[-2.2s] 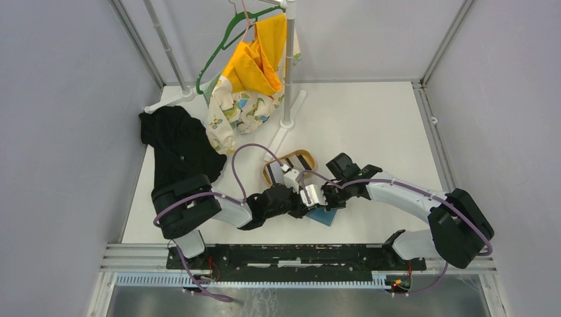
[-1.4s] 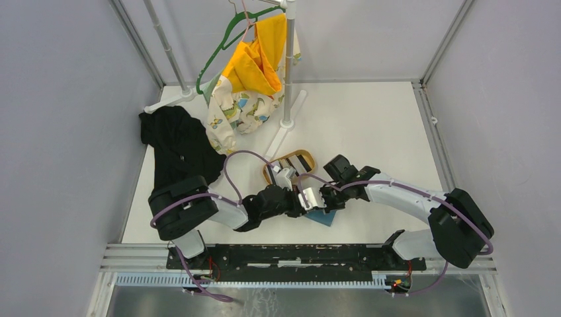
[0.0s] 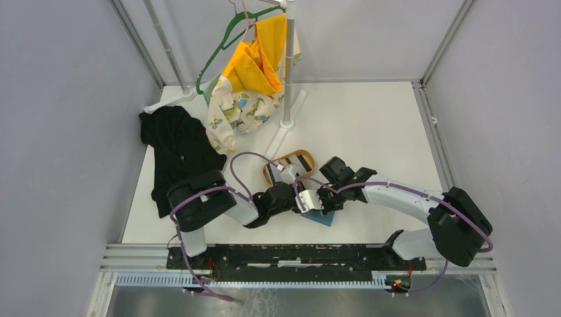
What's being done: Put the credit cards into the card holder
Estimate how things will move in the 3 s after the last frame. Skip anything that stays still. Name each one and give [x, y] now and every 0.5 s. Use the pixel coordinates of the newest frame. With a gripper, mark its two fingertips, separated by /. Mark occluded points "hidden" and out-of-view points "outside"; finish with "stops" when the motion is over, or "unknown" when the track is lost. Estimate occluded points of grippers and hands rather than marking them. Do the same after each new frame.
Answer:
robot's left gripper: [321, 202]/[321, 202] [320, 204]/[320, 204] [320, 204]/[320, 204] [317, 202]/[318, 202] [283, 167]/[304, 171] [256, 164]/[279, 169] [247, 166]/[268, 172]
robot's right gripper: [320, 209]/[320, 209] [320, 209]/[320, 209] [320, 209]/[320, 209] [332, 199]/[329, 184] [347, 162]/[362, 136] [345, 150]/[364, 123] [349, 143]/[372, 121]

